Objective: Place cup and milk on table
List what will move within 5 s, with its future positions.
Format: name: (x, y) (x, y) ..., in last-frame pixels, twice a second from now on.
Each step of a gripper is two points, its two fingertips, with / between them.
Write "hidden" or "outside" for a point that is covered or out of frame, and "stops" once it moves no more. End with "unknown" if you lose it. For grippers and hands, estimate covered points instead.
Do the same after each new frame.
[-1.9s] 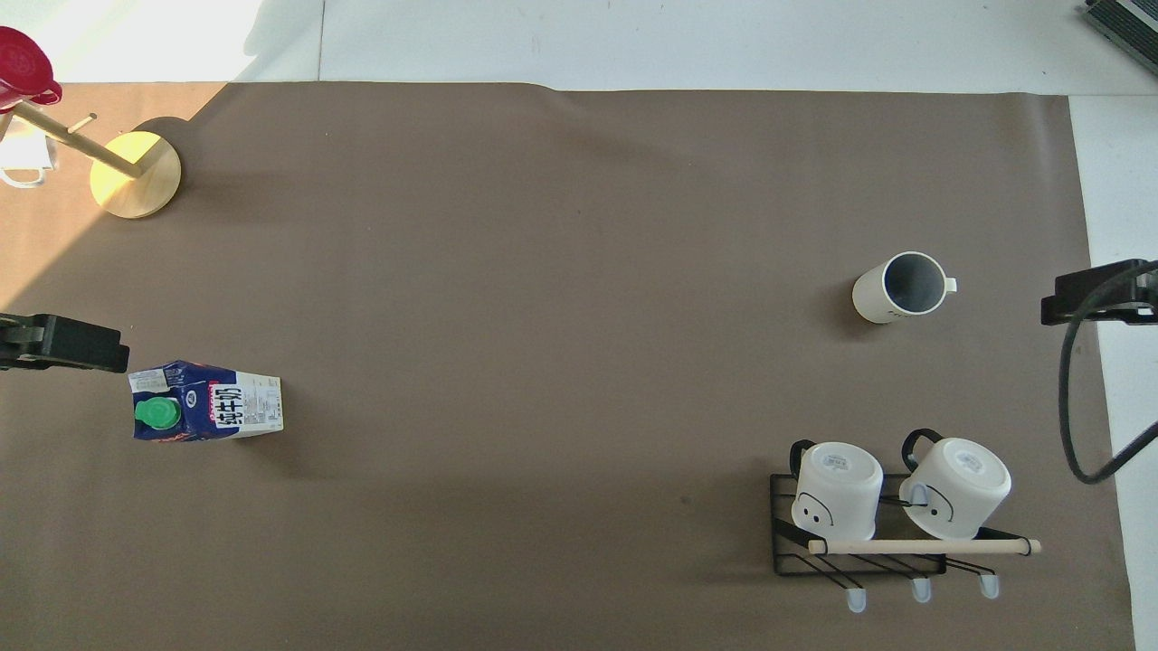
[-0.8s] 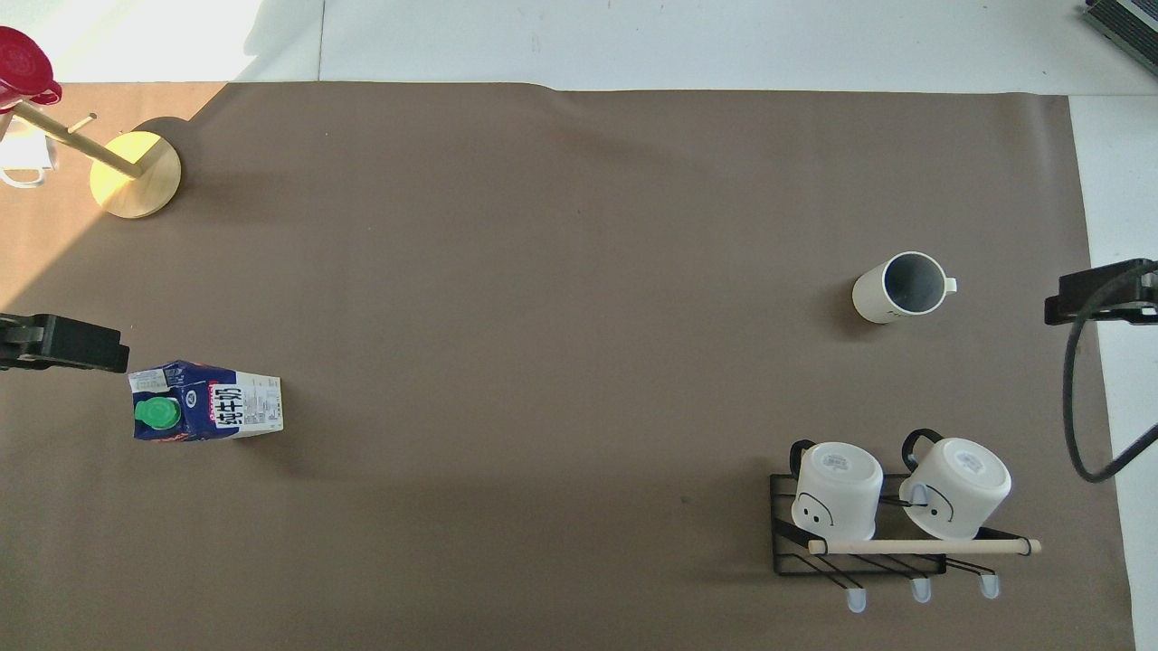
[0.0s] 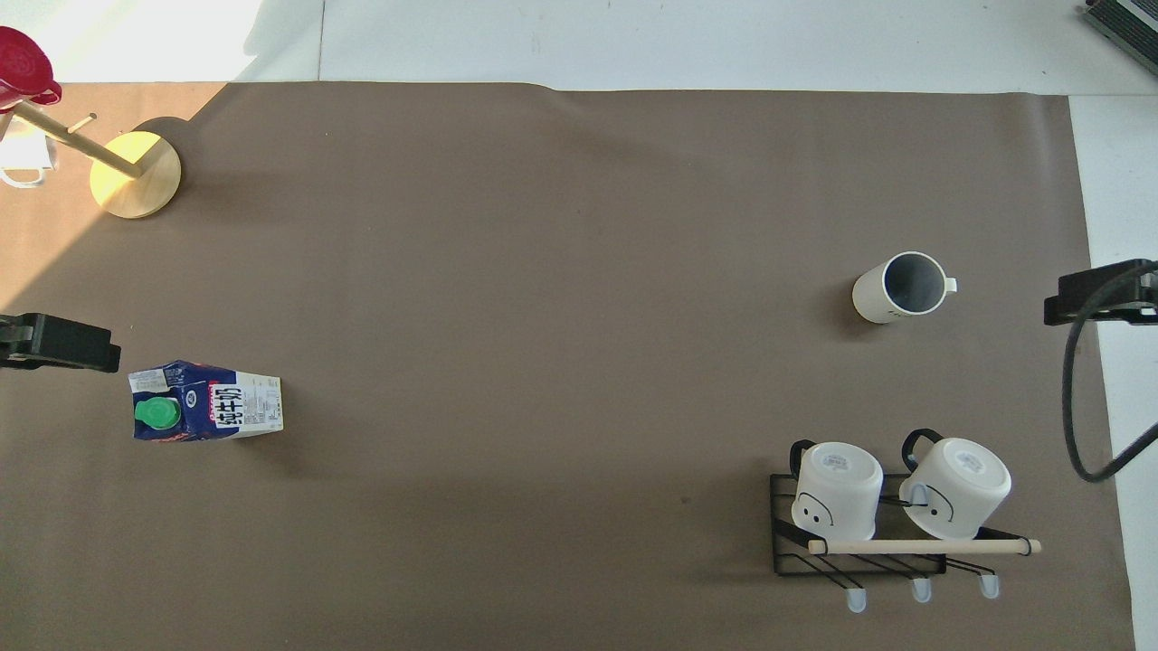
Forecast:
robot's right gripper: outside/(1055, 311) outside/(1053, 303) outside/(1050, 300) outside/(1049, 301) outside/(1050, 302) outside/(1050, 300) (1153, 286)/(1045, 270) (1071, 260)/(978, 245) (982, 247)/(905, 236) (923, 271)/(855, 264) (911, 276)/(847, 274)

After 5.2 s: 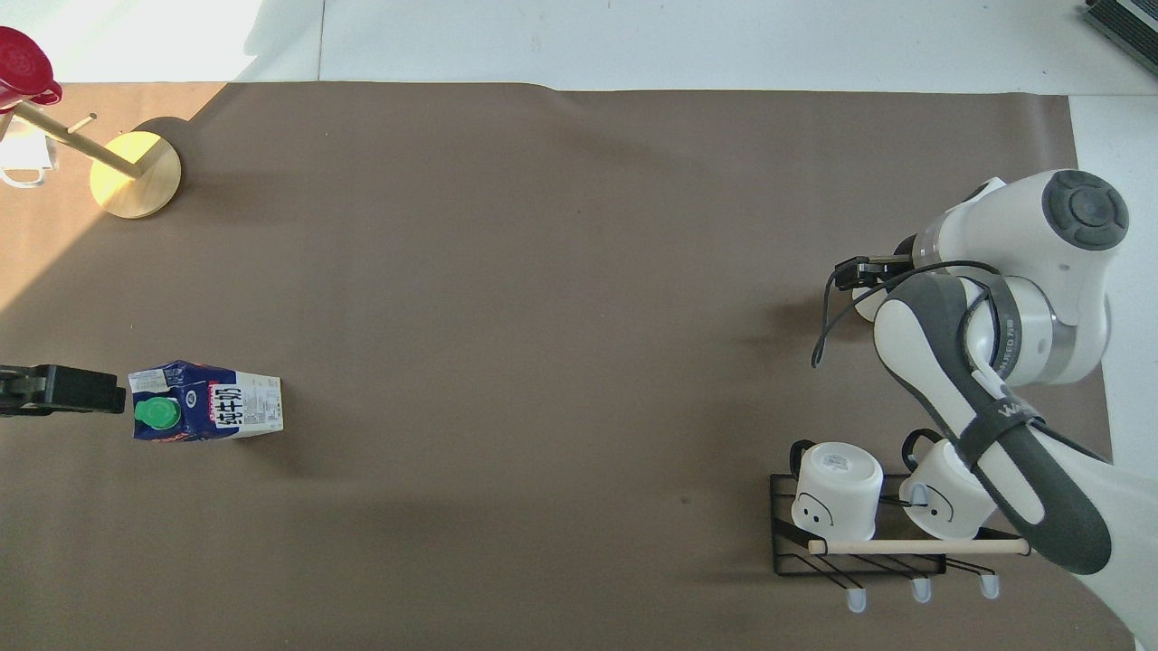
white cup with dark interior: (903, 288) (902, 287) (880, 269) (782, 257) hidden hidden hidden hidden hidden (593, 374) (593, 374)
blue and white milk carton: (206, 401) (206, 401) (206, 401) (206, 401) (206, 401) (206, 401) (206, 401) (206, 401) (186, 382) (269, 377) (370, 389)
robot's left gripper: (116, 399)/(16, 405) (157, 408)/(65, 412) (189, 406)/(105, 410) (202, 407)/(121, 410) (210, 413)/(131, 415) (207, 413)/(134, 414) (203, 413)/(146, 413) (198, 412)/(154, 412) (174, 387)/(128, 387) (264, 381)/(218, 384) (382, 396)/(339, 399)
robot's right gripper: (905, 282)/(845, 281) (875, 286)/(856, 286) (853, 263)/(850, 263) (745, 248)/(742, 248) (639, 282)/(636, 282) (567, 318)/(563, 318) (572, 357)/(568, 356) (576, 371)/(552, 368) (619, 341)/(549, 329) (806, 289)/(722, 268) (1038, 273)/(944, 257)

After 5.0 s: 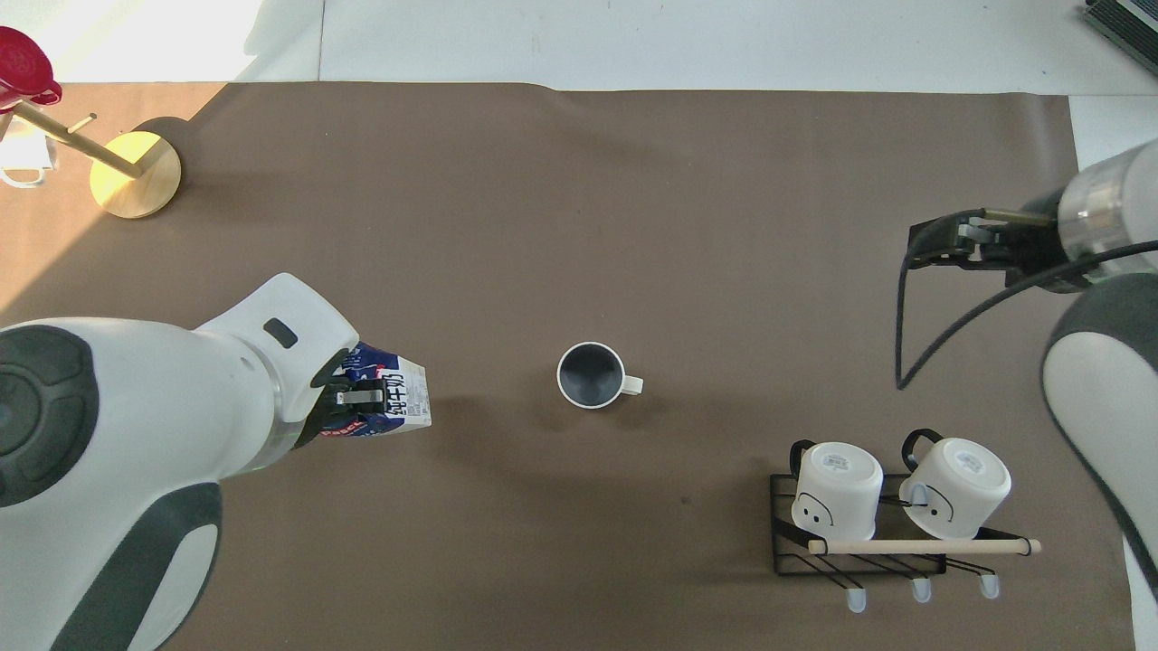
blue and white milk carton: (365, 389) (426, 392) (462, 382) (488, 388) stops
robot's left gripper: (375, 395)/(331, 398) (448, 384)/(407, 389) (482, 383)/(443, 390) (500, 386)/(462, 392) (508, 382)/(458, 390) (503, 376)/(423, 389) (318, 367)/(218, 367) (129, 369)/(20, 361) (117, 379)/(11, 370) stops
robot's right gripper: (1024, 273)/(931, 257) (1097, 304)/(991, 289) (1069, 319)/(960, 310) (1070, 320)/(961, 311) (1070, 319)/(961, 312) (1070, 319)/(961, 312) (1070, 319)/(961, 312) (1070, 319)/(961, 312) (1072, 319)/(963, 312) (1081, 319)/(972, 310) (1098, 320)/(989, 308)

